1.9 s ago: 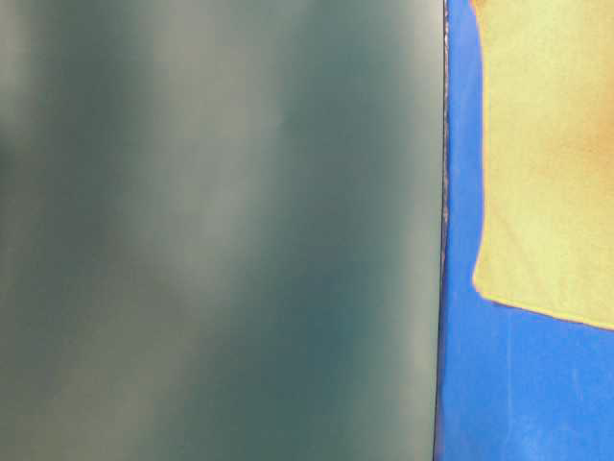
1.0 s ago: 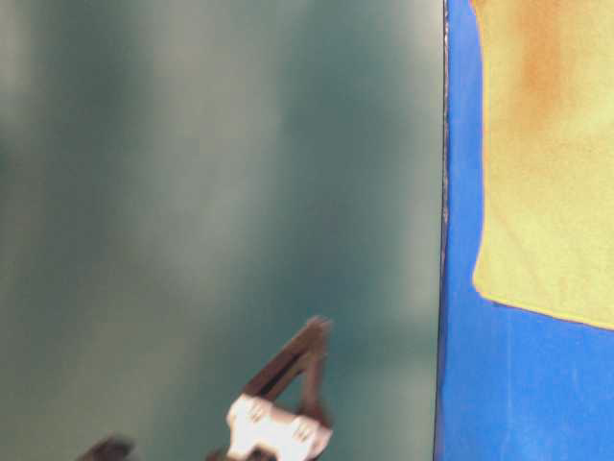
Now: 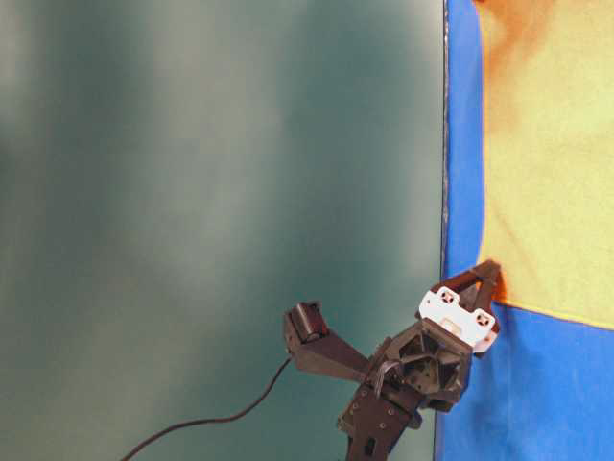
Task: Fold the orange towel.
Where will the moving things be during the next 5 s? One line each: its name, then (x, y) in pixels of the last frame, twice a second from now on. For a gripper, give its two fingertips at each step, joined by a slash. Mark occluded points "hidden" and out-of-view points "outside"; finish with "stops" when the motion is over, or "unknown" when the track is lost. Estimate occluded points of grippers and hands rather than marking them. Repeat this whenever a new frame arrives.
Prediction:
orange towel: (551, 158) (551, 158) (540, 154) (555, 156) (572, 159) (585, 162) (585, 165) stops
robot's left gripper: (471, 281)/(487, 258) (480, 269)/(482, 266) (459, 262)/(462, 259) (447, 274)/(449, 272) (547, 293)/(552, 293) (612, 319)/outside (602, 312)/outside (482, 292)/(524, 300) (480, 274)/(517, 270) (542, 280)/(582, 271) (574, 281)/(579, 280)
robot's right gripper: (480, 3)/outside outside outside outside outside outside outside outside outside outside outside

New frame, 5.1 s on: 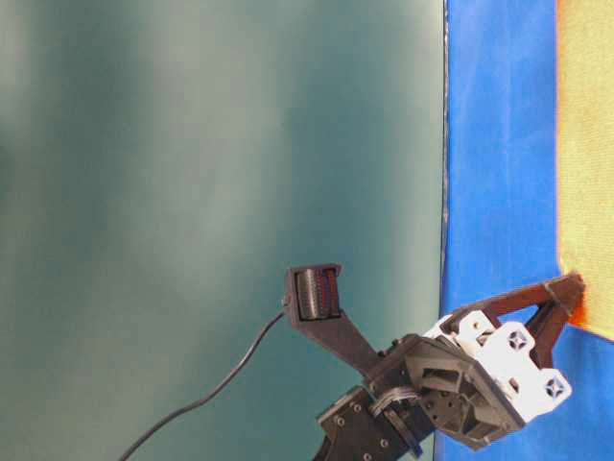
orange towel: (586, 168) (570, 186) (512, 172) (502, 157) (486, 134) (482, 160) (481, 87) (483, 28) (507, 69) (531, 109) (539, 119)
robot's left gripper: (574, 280)/(579, 279) (518, 282)/(522, 282) (395, 281)/(398, 281) (367, 234)/(369, 234) (360, 128)/(364, 128) (366, 112)/(371, 111) (370, 30)/(376, 29) outside outside (571, 125)/(579, 124) (555, 133)/outside
robot's right gripper: outside outside outside outside (354, 112)/(352, 100) (323, 202)/(321, 189) (317, 181)/(316, 168) (308, 66)/(307, 55) (347, 96)/(343, 85) (392, 183)/(387, 172) (402, 192)/(394, 180)

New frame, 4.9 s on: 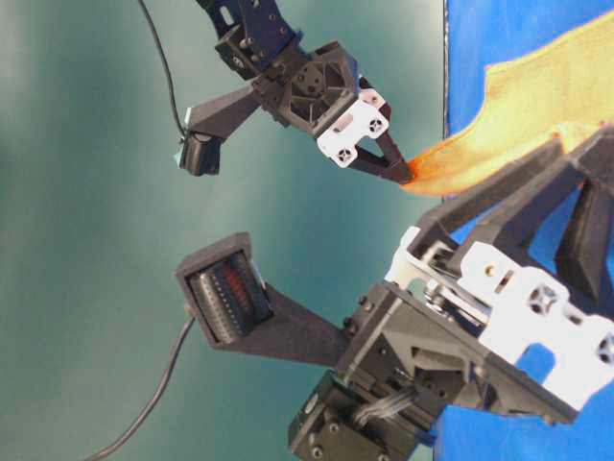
orange towel: (537, 115) (547, 139) (547, 151) (547, 151) (547, 151) (547, 151) (549, 150) (550, 149) (549, 150) (545, 151) (526, 151)
robot's left gripper: (563, 135)/outside (508, 139)/(575, 130) (301, 279)/(325, 288) (289, 380)/(301, 388) (296, 362)/(306, 367) (377, 243)/(397, 218) (464, 234)/(490, 205) (484, 220)/(486, 218) (483, 224)/(485, 222) (464, 232)/(467, 230) (406, 227)/(408, 225)
robot's right gripper: (401, 189)/(395, 178) (404, 206)/(383, 181) (330, 151)/(317, 132) (310, 26)/(312, 31) (320, 34)/(321, 35) (425, 89)/(415, 64) (497, 99)/(483, 73) (501, 98)/(495, 88) (498, 100)/(492, 90) (479, 109)/(474, 98) (435, 106)/(432, 96)

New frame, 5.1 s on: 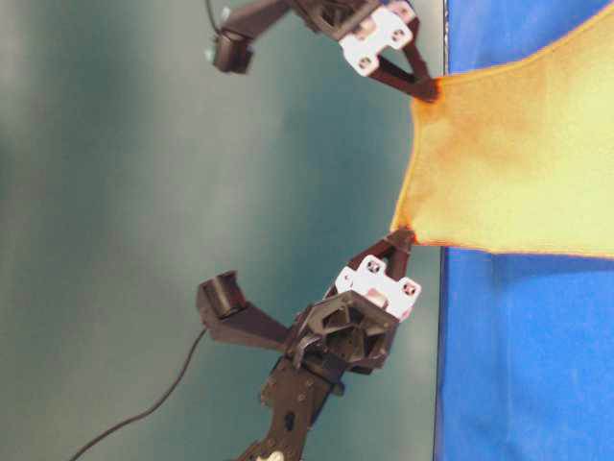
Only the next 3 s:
orange towel: (522, 151) (525, 148) (551, 136) (574, 130) (576, 133) stops
robot's left gripper: (397, 226)/(399, 224) (417, 226)/(420, 224) (510, 237)/(515, 236) (595, 254)/(602, 255) (597, 248)/outside (420, 286)/(474, 314) (268, 424)/outside
robot's right gripper: (425, 103)/(422, 93) (429, 92)/(425, 83) (497, 32)/(491, 31) (574, 12)/(563, 15) outside/(580, 14) outside/(435, 7) outside

